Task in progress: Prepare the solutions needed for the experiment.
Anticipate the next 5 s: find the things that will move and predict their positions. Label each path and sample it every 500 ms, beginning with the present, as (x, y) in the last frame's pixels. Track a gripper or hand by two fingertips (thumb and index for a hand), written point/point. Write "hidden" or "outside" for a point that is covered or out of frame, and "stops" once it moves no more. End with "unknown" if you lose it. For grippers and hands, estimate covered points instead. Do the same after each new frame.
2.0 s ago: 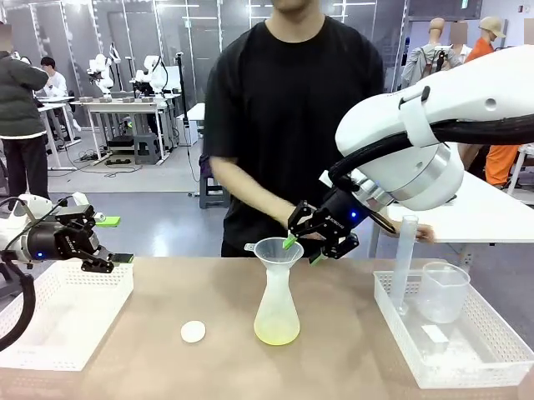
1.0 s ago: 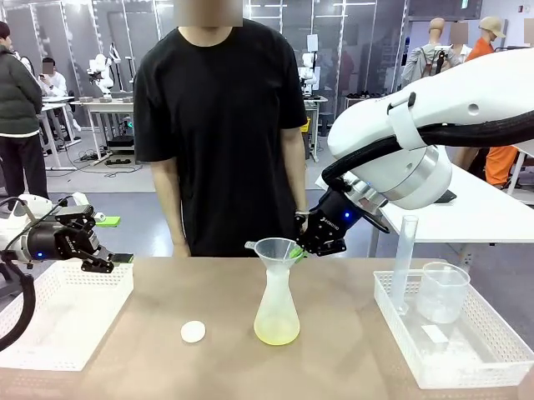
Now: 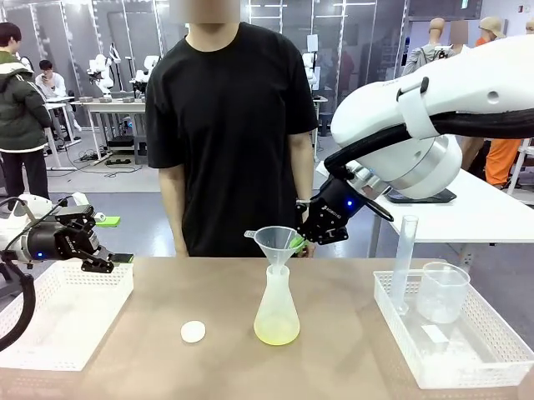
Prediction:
clear plastic funnel: (277, 246) (277, 233) (294, 225) (311, 216) (345, 206) (420, 201) (445, 221) (448, 246) (441, 273) (433, 300) (431, 314)
conical flask with yellow liquid: (277, 309) (277, 309) (277, 309) (277, 309) (277, 309) (277, 309) (263, 282) (258, 262) (260, 250) (263, 237) (264, 238)
white screw cap: (193, 332) (193, 332) (193, 332) (193, 332) (193, 332) (193, 332) (193, 332) (194, 331) (195, 330) (197, 329) (237, 254)
hand on the left: (189, 265)/(184, 274) (189, 265)/(184, 274) (188, 265)/(184, 274) (188, 265)/(184, 274) (188, 265)/(184, 274) (189, 264)/(185, 273) (190, 263)/(186, 272) (194, 275)/(189, 285) (200, 295)/(195, 306) (207, 316)/(201, 327) (238, 251)/(242, 254)
hand on the right: (303, 246)/(306, 257) (301, 248)/(305, 258) (297, 245)/(302, 255) (293, 242)/(298, 252) (288, 246)/(298, 257) (270, 272)/(289, 285) (261, 244)/(264, 262) (260, 221)/(257, 239) (260, 212)/(261, 225) (261, 202)/(265, 211) (260, 205)/(264, 215)
robot's right gripper: (295, 248)/(293, 247) (294, 235)/(293, 234) (295, 224)/(294, 223) (305, 220)/(304, 220) (366, 202)/(365, 201) (445, 199)/(443, 198) (455, 210)/(454, 209) (497, 244)/(495, 243) (478, 303)/(477, 302) (447, 308)/(445, 308) (453, 309)/(439, 302)

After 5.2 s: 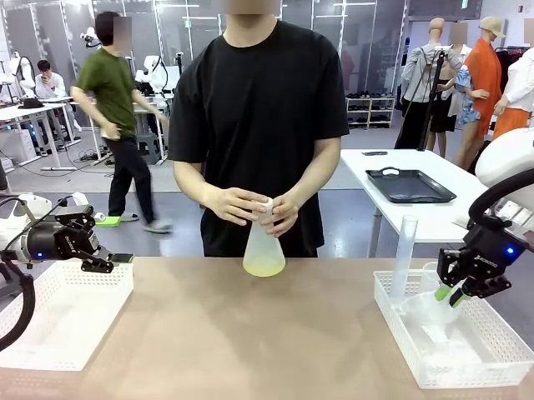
clear plastic funnel: (431, 316) (440, 322) (449, 327) (449, 327) (449, 327) (450, 327) (458, 330) (470, 334) stops
conical flask with yellow liquid: (264, 242) (255, 241) (260, 245) (256, 256) (249, 292) (239, 322) stops
white screw cap: (263, 205) (253, 206) (259, 210) (257, 221) (246, 253) (238, 283) stops
hand on the left: (257, 202)/(269, 200) (240, 199)/(251, 199) (239, 190)/(255, 194) (252, 215)/(259, 224) (252, 244)/(248, 253) (243, 265)/(239, 272) (220, 243)/(222, 248) (195, 257)/(190, 266) (193, 261)/(188, 271) (212, 259)/(207, 268) (318, 237)/(318, 245)
hand on the right: (259, 209)/(261, 222) (250, 212)/(249, 220) (254, 217)/(259, 225) (263, 222)/(265, 232) (299, 233)/(300, 239) (311, 237)/(313, 244) (297, 233)/(298, 240) (297, 231)/(298, 239) (304, 236)/(303, 243) (317, 243)/(313, 247) (337, 232)/(331, 239)
robot's right gripper: (457, 307)/(435, 295) (464, 306)/(432, 289) (465, 306)/(431, 289) (465, 306)/(431, 289) (465, 306)/(431, 289) (464, 305)/(431, 287) (426, 270)/(398, 249) (396, 241)/(390, 205) (398, 243)/(400, 203) stops

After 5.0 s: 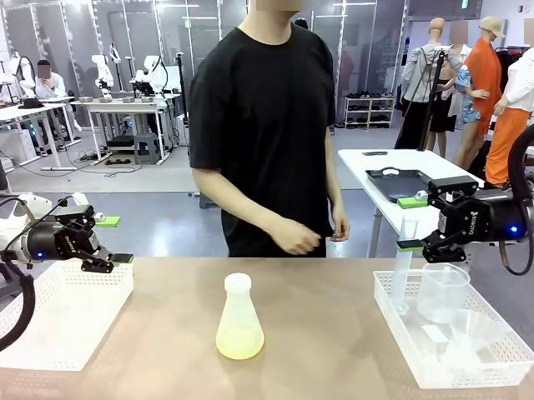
clear plastic funnel: (471, 335) (471, 334) (467, 331) (441, 265) (414, 200) (411, 173) (416, 175) stops
white perforated plastic basket: (451, 330) (450, 329) (445, 323) (422, 262) (400, 200) (400, 175) (406, 176) stops
clear graduated cylinder: (403, 265) (402, 264) (398, 259) (385, 212) (373, 165) (379, 148) (389, 153) stops
clear plastic beaker: (442, 292) (442, 292) (438, 288) (418, 235) (398, 181) (400, 161) (407, 166) stops
hand on the left: (318, 237)/(318, 245) (416, 294)/(428, 306) (451, 345)/(467, 367) (429, 274)/(440, 290) (407, 203)/(414, 213) (407, 174)/(412, 181) (414, 176)/(420, 182) (415, 178)/(422, 184) stops
hand on the right: (337, 232)/(331, 239) (368, 242)/(365, 250) (383, 258)/(390, 264) (372, 214)/(379, 219) (361, 171)/(368, 175) (368, 153)/(375, 157) (377, 156)/(384, 160) stops
robot's left gripper: (121, 224)/(133, 257) (125, 225)/(137, 257) (172, 231)/(188, 247) (189, 236)/(208, 246) (182, 235)/(201, 246) (206, 244)/(229, 244) (215, 273)/(244, 264) (215, 272)/(244, 264) (218, 275)/(249, 260) (213, 288)/(247, 273) (213, 291)/(246, 274)

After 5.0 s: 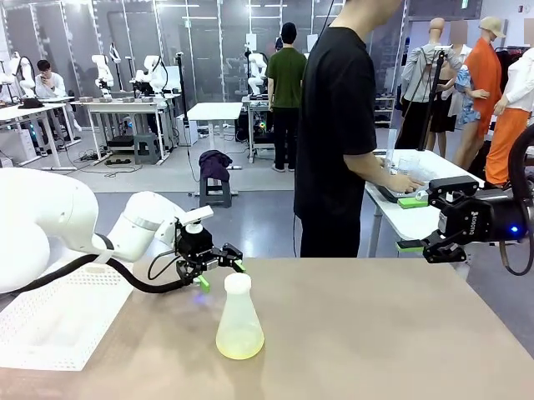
conical flask with yellow liquid: (239, 322) (239, 322) (239, 322) (239, 322) (239, 322) (239, 322) (239, 322) (240, 321) (241, 319) (243, 317) (235, 301)
white screw cap: (238, 283) (238, 283) (238, 283) (238, 283) (238, 283) (238, 283) (238, 283) (239, 281) (241, 279) (241, 277) (234, 263)
robot's left gripper: (213, 291)/(246, 274) (212, 294)/(247, 277) (222, 302)/(258, 286) (219, 296)/(256, 279) (220, 299)/(258, 283) (223, 308)/(260, 292) (229, 315)/(267, 300) (238, 318)/(267, 306) (251, 313)/(261, 309) (251, 307)/(263, 302) (253, 299)/(262, 296)

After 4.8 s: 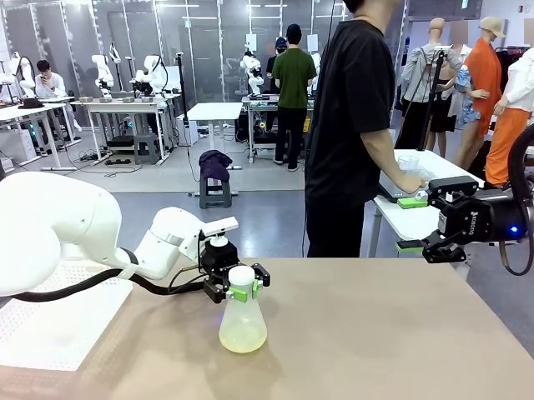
conical flask with yellow liquid: (243, 313) (223, 283) (190, 253) (125, 230) (70, 230) (49, 248) (52, 264) (61, 278) (68, 288) (72, 291) (71, 292)
white screw cap: (241, 275) (223, 244) (191, 215) (120, 193) (59, 193) (33, 212) (36, 229) (48, 243) (57, 253) (61, 257) (60, 258)
robot's left gripper: (254, 304)/(264, 300) (245, 286)/(256, 282) (205, 242)/(216, 238) (137, 217)/(147, 211) (78, 213)/(86, 207) (51, 230)/(59, 224) (59, 249)/(67, 244) (66, 264)/(74, 259) (75, 272)/(83, 267) (71, 279)/(89, 267) (54, 287)/(85, 266)

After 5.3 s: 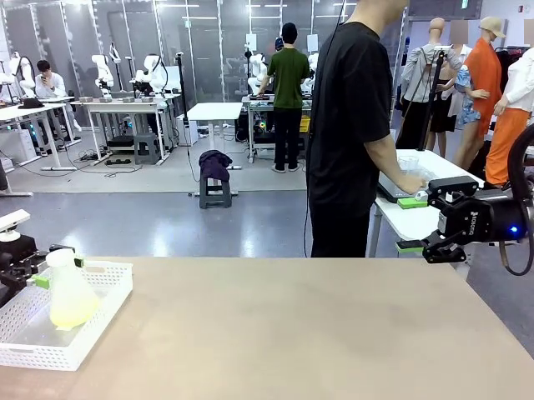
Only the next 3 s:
robot's left gripper: (48, 286)/(80, 264) (48, 283)/(79, 262) (48, 283)/(79, 262) (28, 277)/(59, 255) outside/(29, 259) outside/(9, 269) outside/(6, 256)

